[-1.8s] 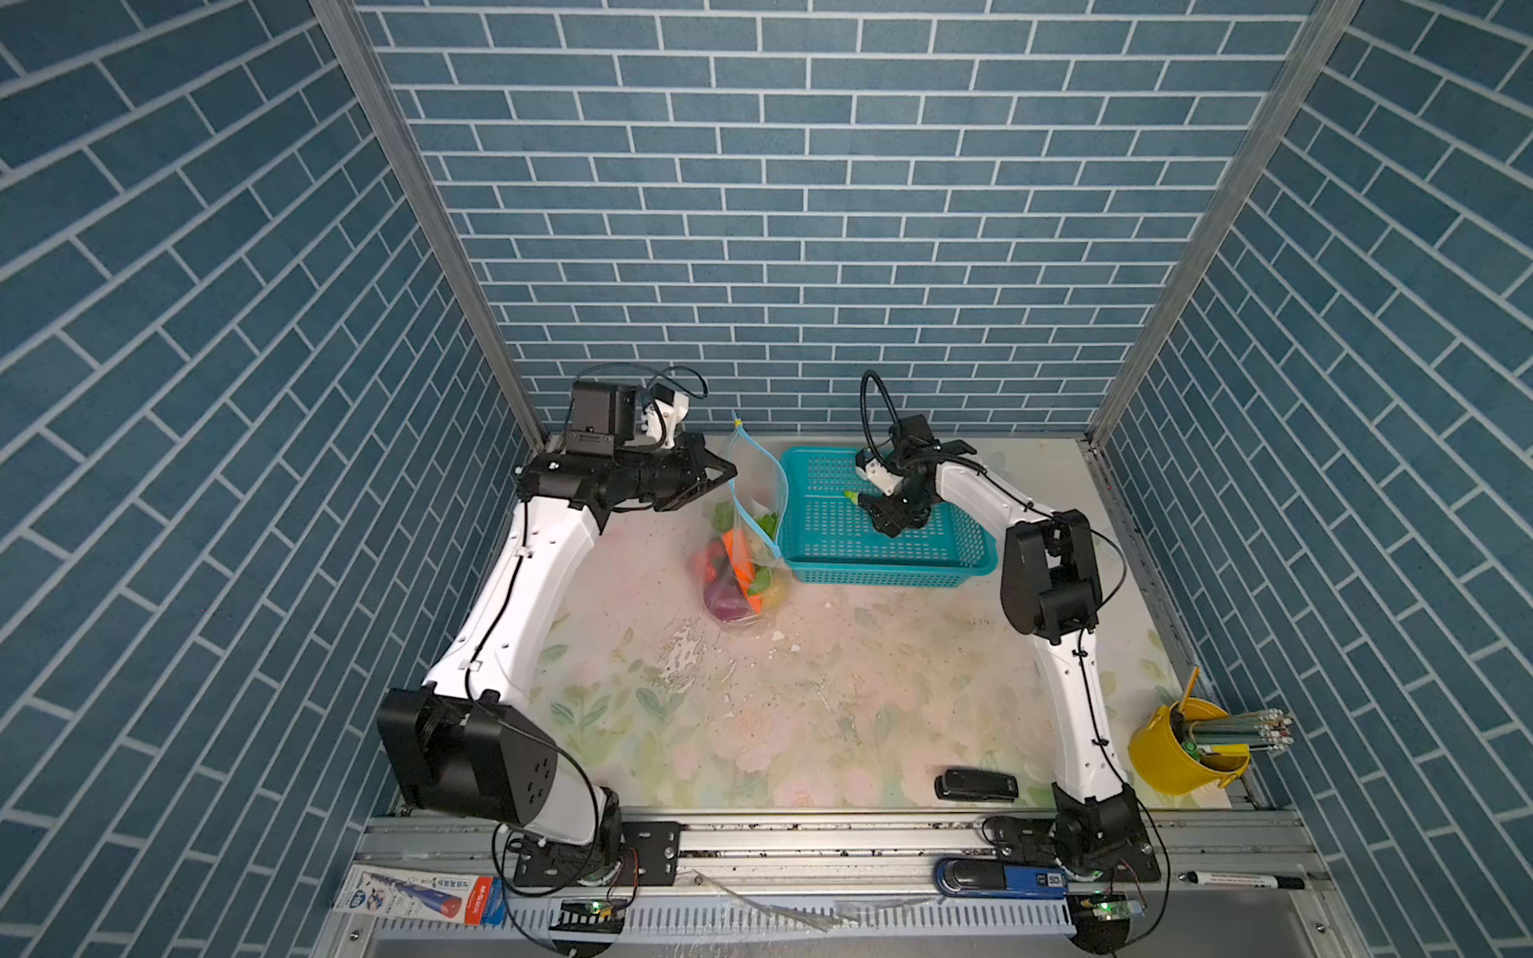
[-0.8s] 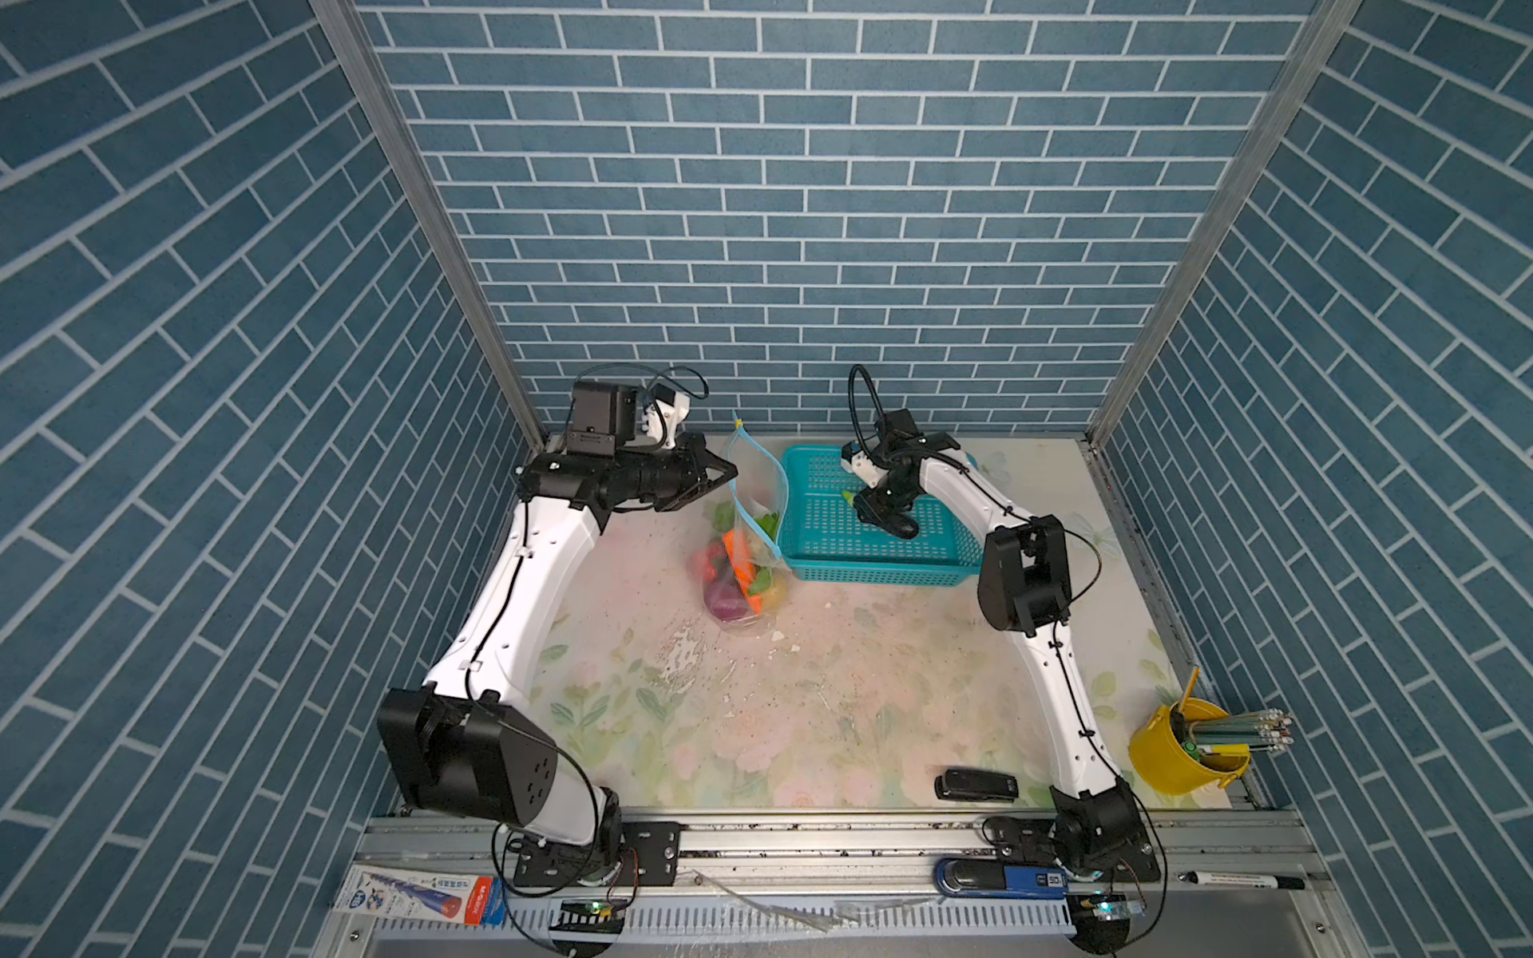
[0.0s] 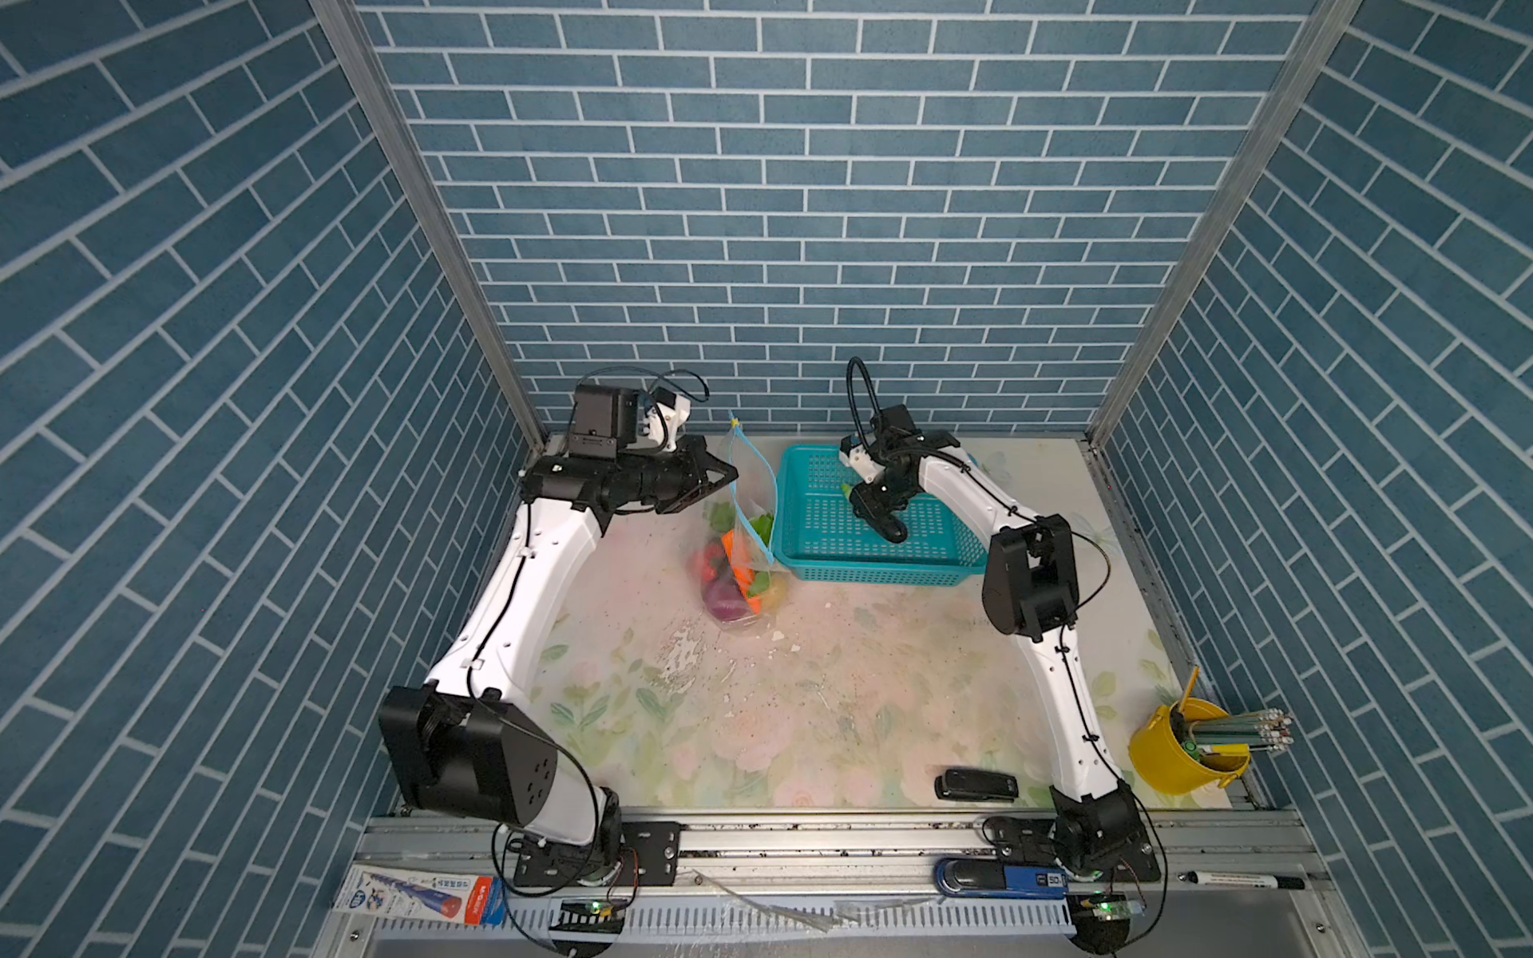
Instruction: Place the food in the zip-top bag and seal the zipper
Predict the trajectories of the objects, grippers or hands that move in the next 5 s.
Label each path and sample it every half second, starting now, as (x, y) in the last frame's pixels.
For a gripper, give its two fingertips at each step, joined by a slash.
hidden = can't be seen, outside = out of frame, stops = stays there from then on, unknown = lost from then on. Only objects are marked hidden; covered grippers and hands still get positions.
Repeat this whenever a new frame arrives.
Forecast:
dark eggplant with green stem: (877, 513) (877, 477) (850, 443) (799, 427) (764, 435) (757, 448) (755, 454) (756, 455) (763, 514) (765, 555) (764, 556)
robot's right gripper: (855, 513)/(867, 506) (855, 481)/(869, 476) (832, 419)/(848, 414) (777, 410)/(794, 403) (743, 422)/(761, 414) (739, 430)/(758, 424) (732, 442)/(750, 435) (733, 444)/(752, 437) (732, 444)/(756, 436) (737, 444)/(752, 439) (752, 452)/(771, 443)

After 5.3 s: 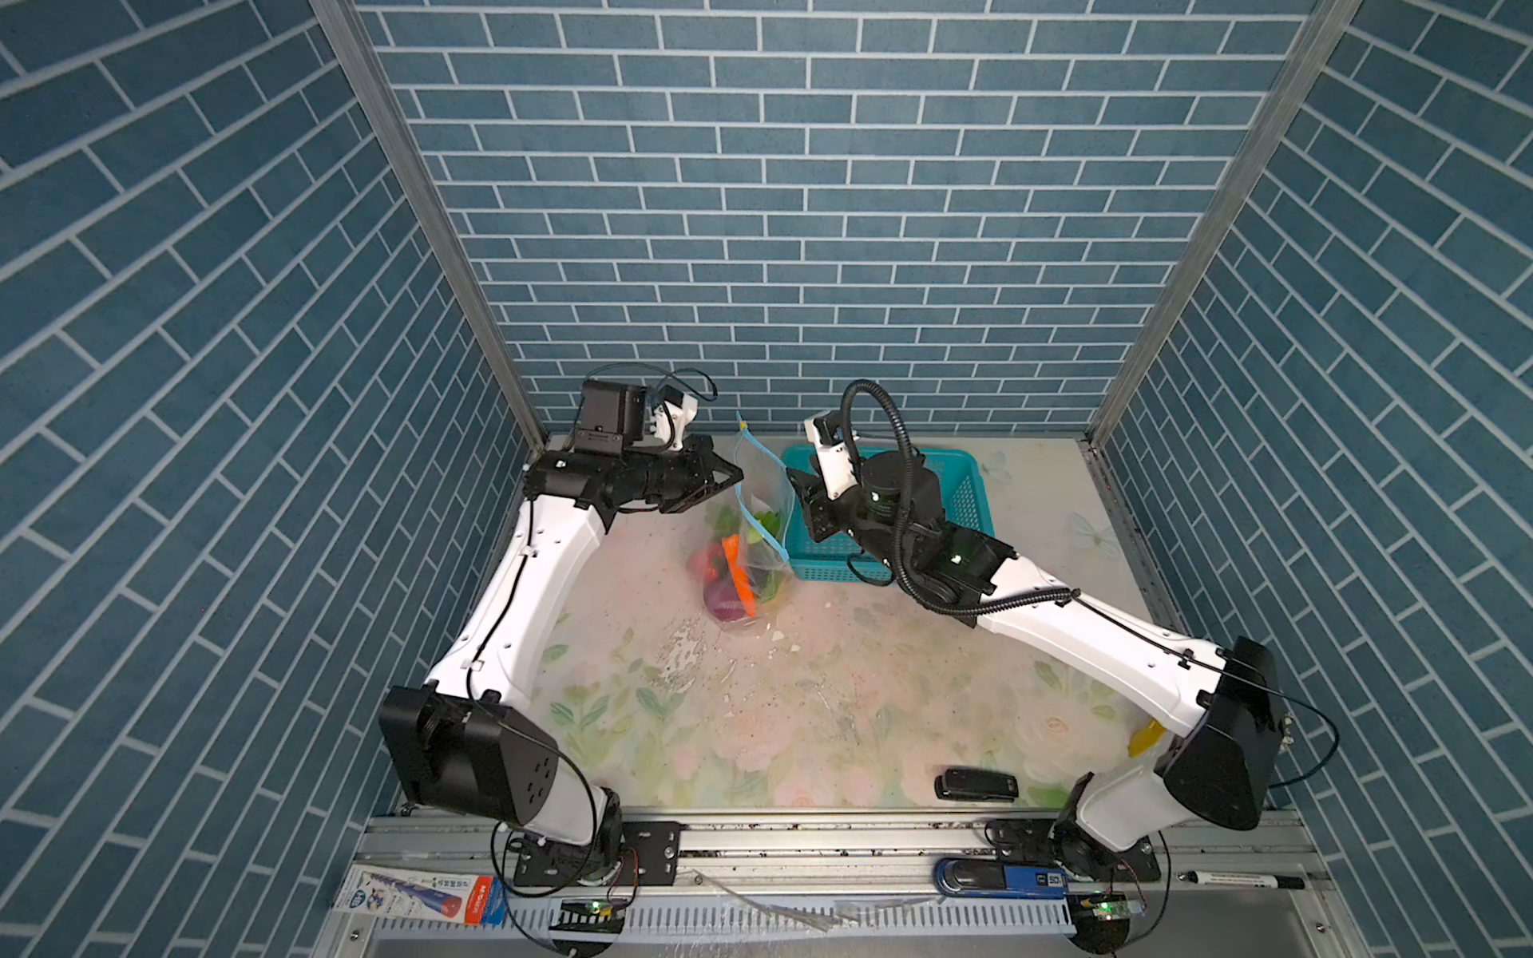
teal plastic basket: (884, 515) (886, 513) (886, 513) (887, 509) (888, 502) (887, 486) (885, 474) stops
robot's right gripper: (787, 471)/(808, 460) (823, 521)/(844, 510) (835, 555)/(856, 544) (843, 582)/(868, 568) (863, 578)/(887, 566) (865, 550)/(889, 539) (871, 537)/(894, 526) (869, 529)/(893, 519) (863, 532)/(896, 520) (820, 568)/(848, 551) (785, 578)/(809, 552)

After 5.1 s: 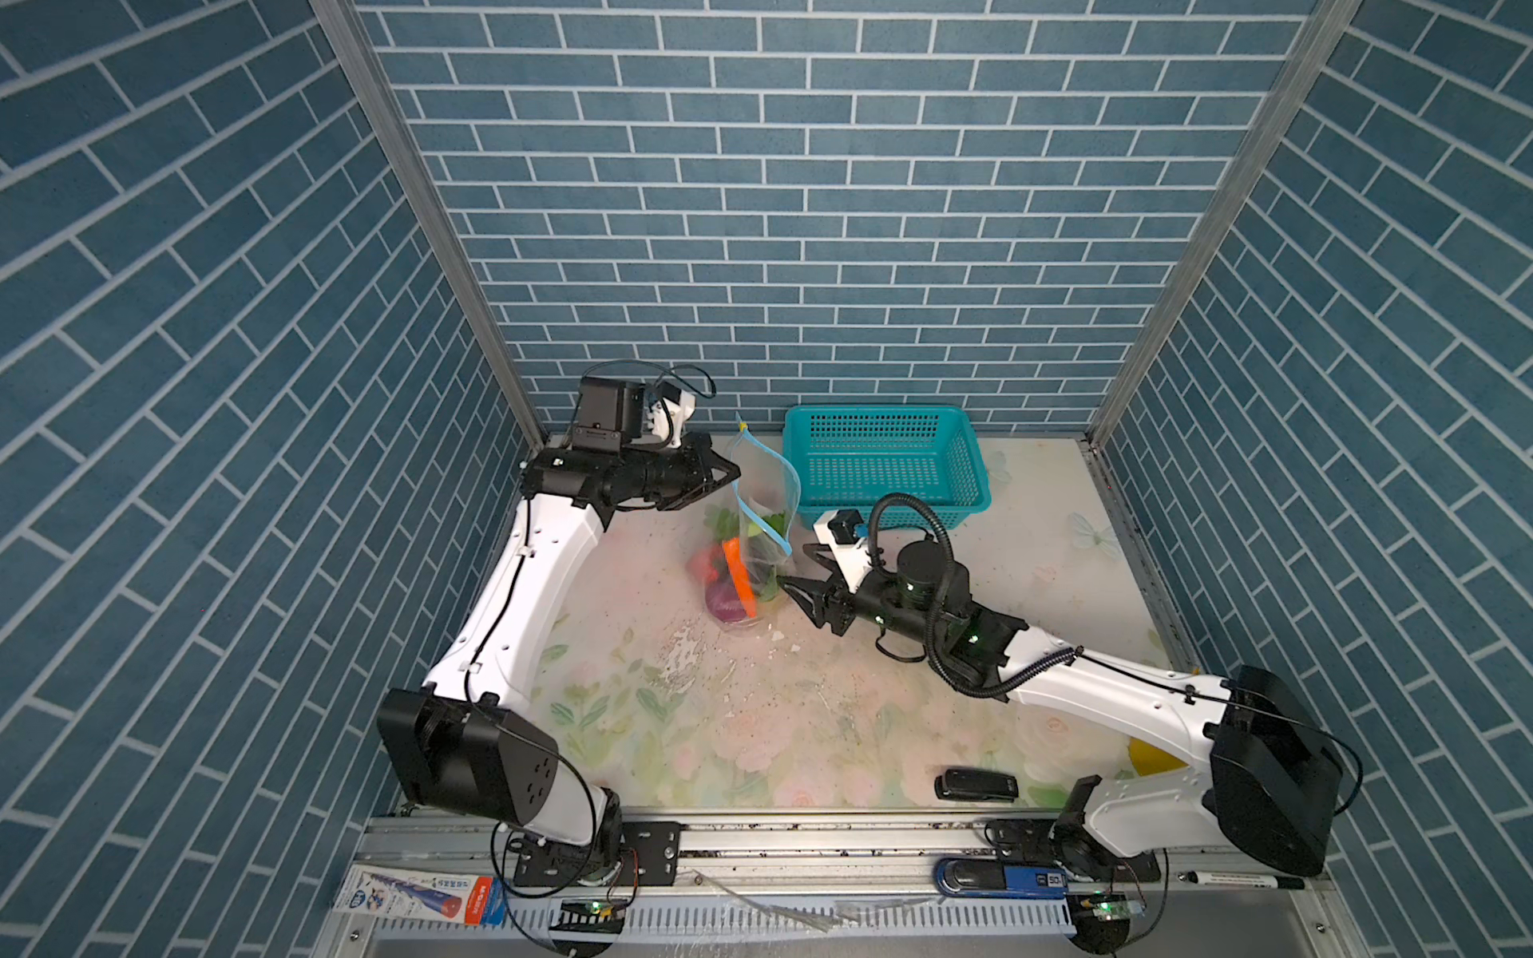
clear zip-top bag with blue zipper: (747, 532) (749, 531) (751, 530) (756, 530) (773, 536) (790, 541) (801, 542) stops
dark eggplant with green stem: (762, 556) (763, 556) (765, 557) (771, 558) (791, 559) (812, 560) (828, 558) (833, 558) (833, 559) (835, 560) (826, 547)
robot's left gripper: (739, 472)/(739, 471) (739, 472)/(739, 471) (736, 472)/(739, 470) (721, 466)/(751, 454) (714, 464)/(742, 456) (703, 476)/(725, 471) (696, 449)/(715, 457) (712, 439)/(725, 460) (727, 445)/(734, 464) stops
robot's right gripper: (780, 578)/(804, 550) (776, 551)/(780, 546) (781, 544)/(781, 544) (814, 528)/(815, 528) (829, 512)/(829, 512) (860, 508)/(861, 508) (877, 502)/(878, 501) stops

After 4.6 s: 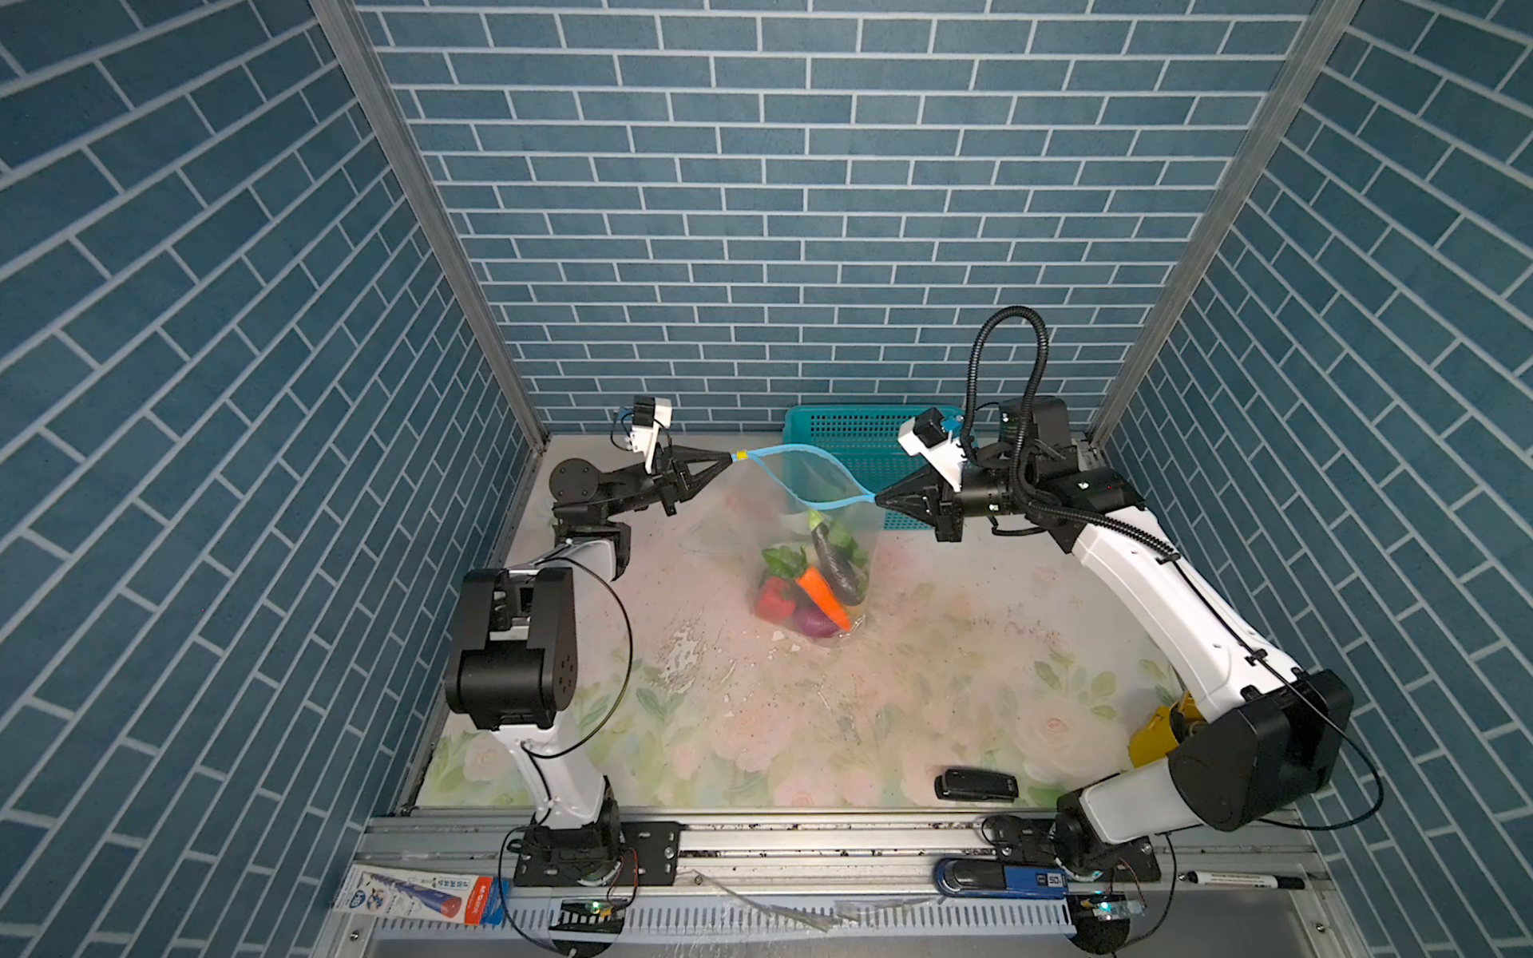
clear zip-top bag with blue zipper: (807, 544) (802, 532) (813, 557) (823, 570) stops
robot's left gripper: (730, 458)/(730, 458) (725, 455)/(725, 456) (719, 482)/(719, 483) (730, 502)/(730, 502) (755, 501)/(756, 502) (761, 510)/(762, 511) stops
robot's right gripper: (879, 499)/(879, 498) (885, 496)/(885, 495) (908, 490)/(909, 490) (917, 491)/(918, 491) (903, 495)/(911, 469) (845, 495)/(846, 462) (820, 510)/(817, 476) (792, 522)/(790, 496) (785, 520)/(783, 503) stops

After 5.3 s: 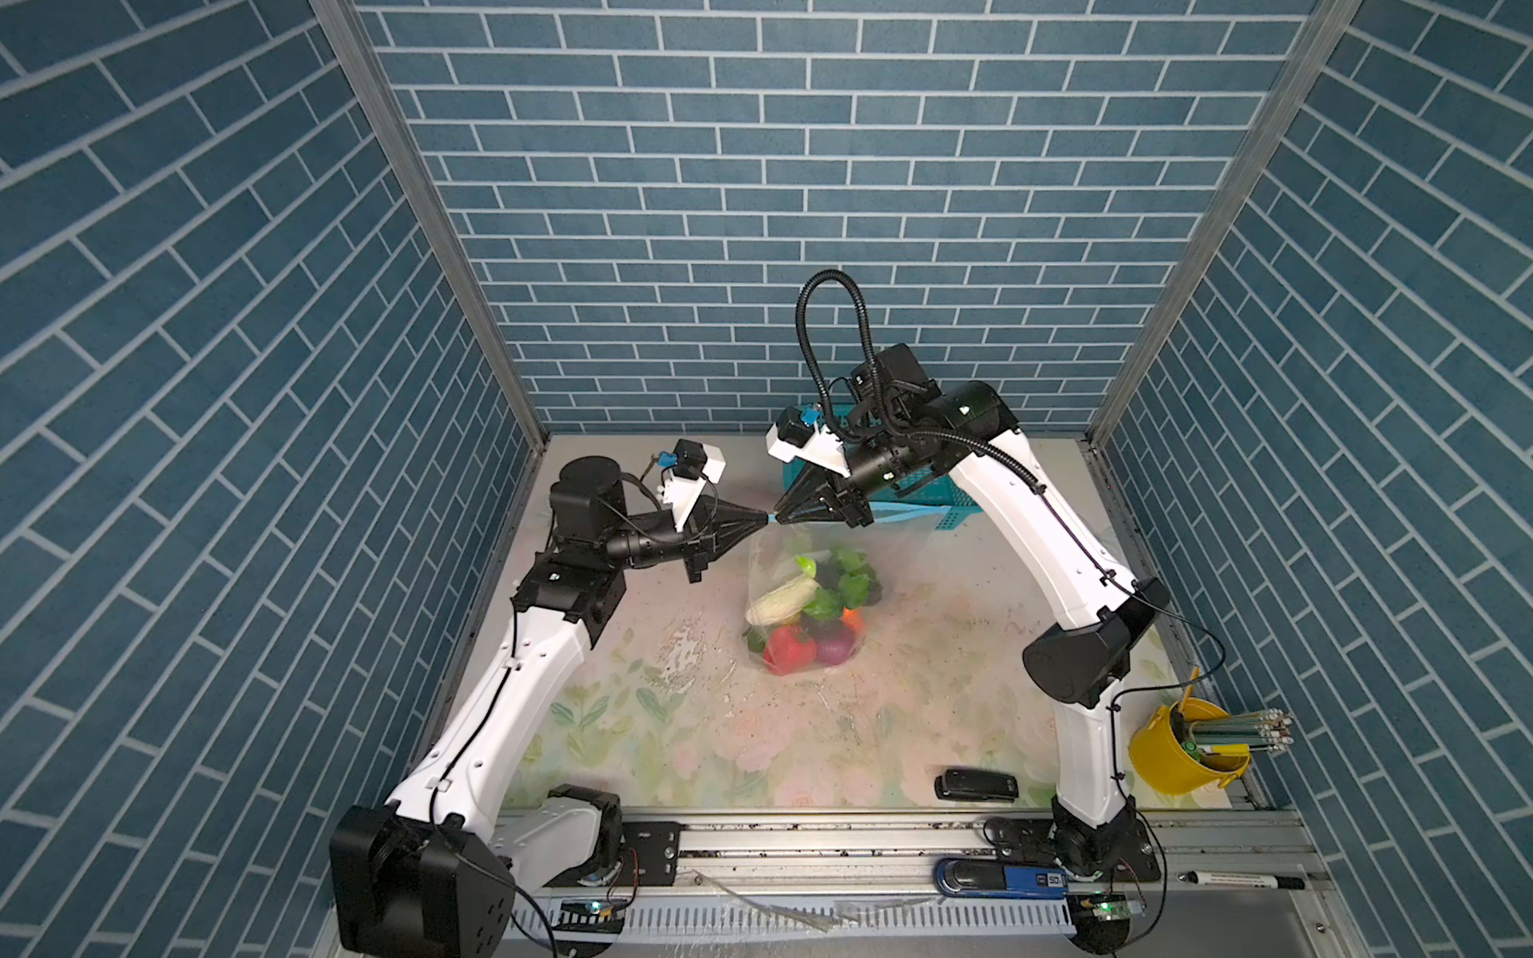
clear zip-top bag with blue zipper: (824, 582) (820, 583) (817, 584) (813, 584) (807, 584) (800, 580) (795, 575) (788, 572) stops
dark eggplant with green stem: (841, 580) (838, 580) (836, 580) (835, 580) (828, 580) (819, 580) (817, 575) (814, 572) stops
robot's left gripper: (766, 518)/(767, 519) (763, 519)/(763, 519) (755, 519)/(755, 519) (745, 517)/(745, 517) (730, 512)/(730, 513) (716, 508)/(717, 509) (705, 502)/(706, 502) (695, 500)/(696, 501) (689, 500)/(689, 500) stops
robot's right gripper: (778, 521)/(777, 515) (777, 521)/(776, 517) (778, 522)/(777, 518) (780, 520)/(779, 516) (782, 519)/(781, 515) (784, 517)/(784, 513) (789, 512)/(789, 508) (796, 513)/(796, 508) (806, 510)/(806, 506) (816, 508)/(816, 505) (828, 506)/(828, 502)

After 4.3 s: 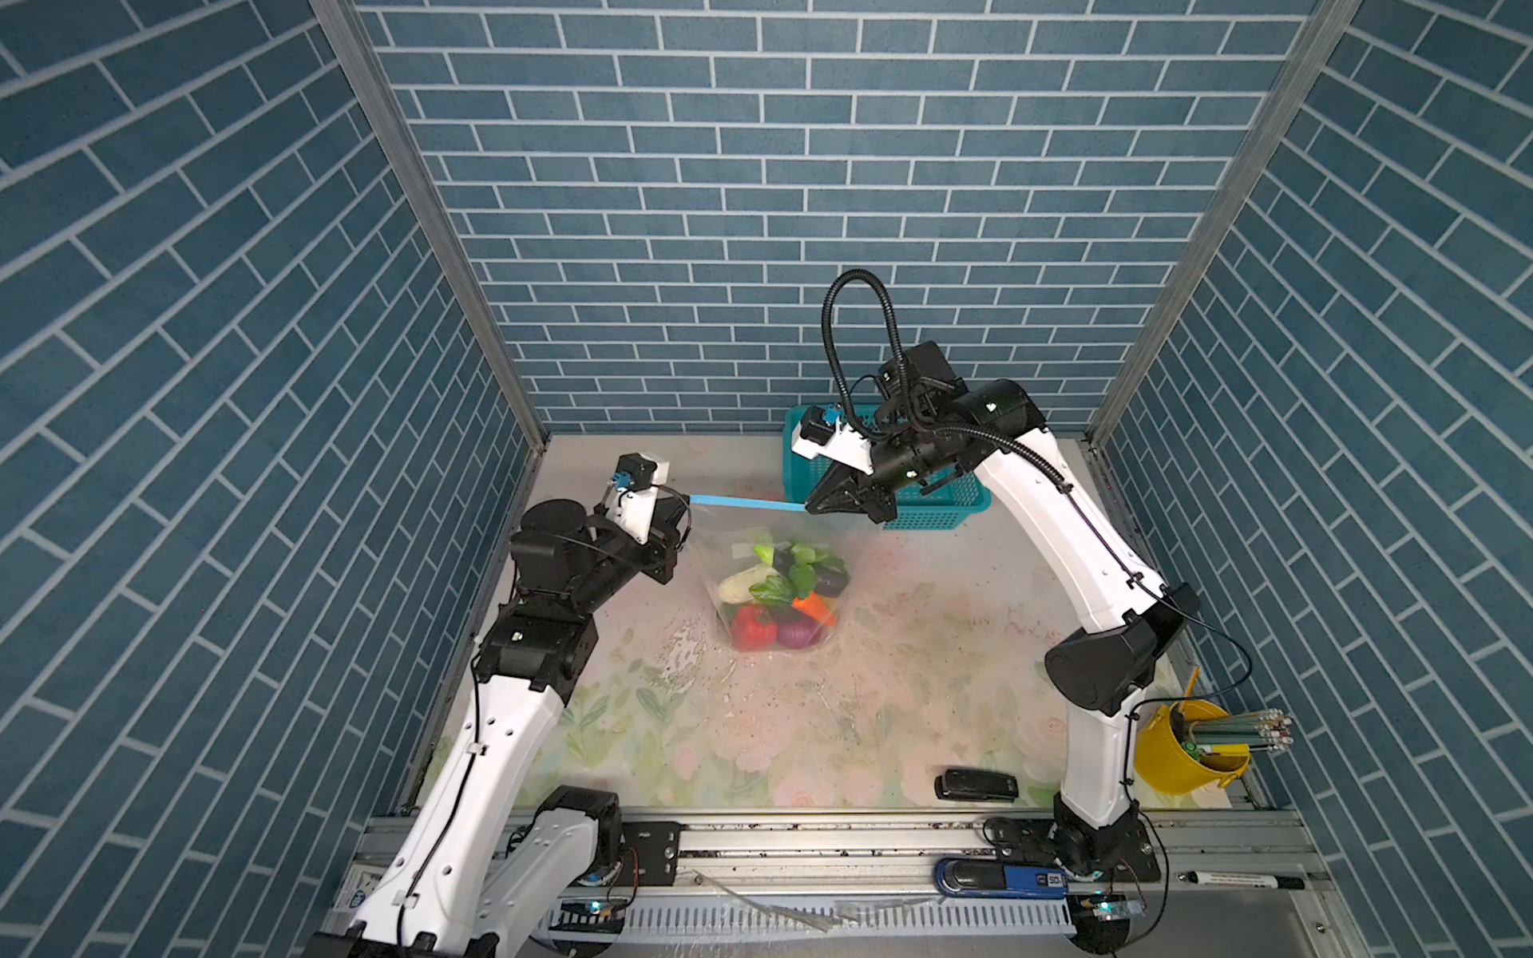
dark eggplant with green stem: (807, 568) (808, 565) (809, 562) (808, 562) (805, 563) (805, 565) (803, 560) (772, 561) stops
robot's right gripper: (811, 508)/(811, 504) (823, 506)/(824, 502) (834, 504)/(835, 501) (840, 501)/(840, 497) (849, 501)/(849, 497) (863, 504)/(863, 500) (866, 501)/(867, 497) (850, 516)/(854, 486) (796, 510)/(799, 476) (780, 509)/(780, 500) (781, 503)/(781, 502)

